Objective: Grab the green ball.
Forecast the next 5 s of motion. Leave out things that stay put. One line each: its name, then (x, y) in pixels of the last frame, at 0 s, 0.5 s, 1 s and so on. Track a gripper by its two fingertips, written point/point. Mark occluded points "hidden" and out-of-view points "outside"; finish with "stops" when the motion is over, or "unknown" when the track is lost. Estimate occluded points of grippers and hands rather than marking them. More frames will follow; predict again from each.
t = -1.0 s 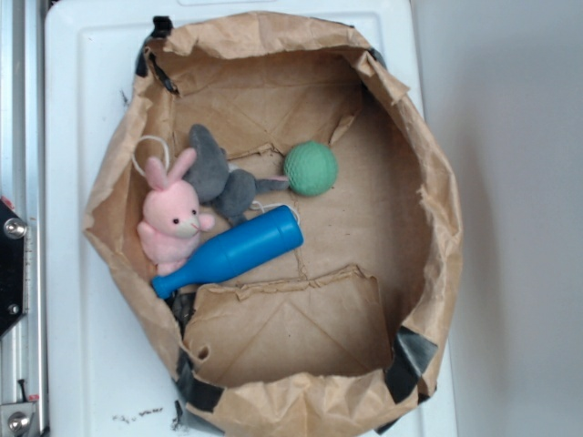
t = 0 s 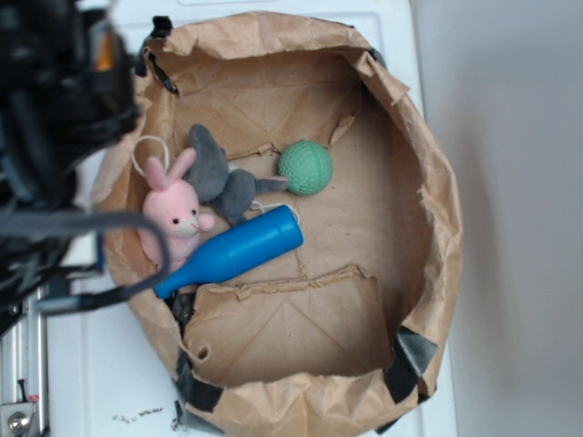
green ball: (305, 168) (305, 168) (305, 168) (305, 168) (305, 168) hidden hidden hidden hidden hidden (279, 153)
blue plastic bottle: (232, 250) (232, 250) (232, 250) (232, 250) (231, 247) (229, 237) (226, 228) (220, 225) (223, 229) (217, 228) (218, 225)
gray plush animal: (225, 179) (225, 179) (225, 179) (225, 179) (223, 178) (220, 175) (216, 171) (208, 165) stops
black robot gripper: outside (194, 202)/(246, 200) (194, 202)/(246, 200) (218, 206)/(268, 204) (239, 203)/(287, 201) (256, 190)/(304, 189) (273, 178)/(321, 178) (262, 162)/(310, 165) (269, 171)/(314, 175) (267, 170)/(310, 174) (281, 175)/(321, 178)

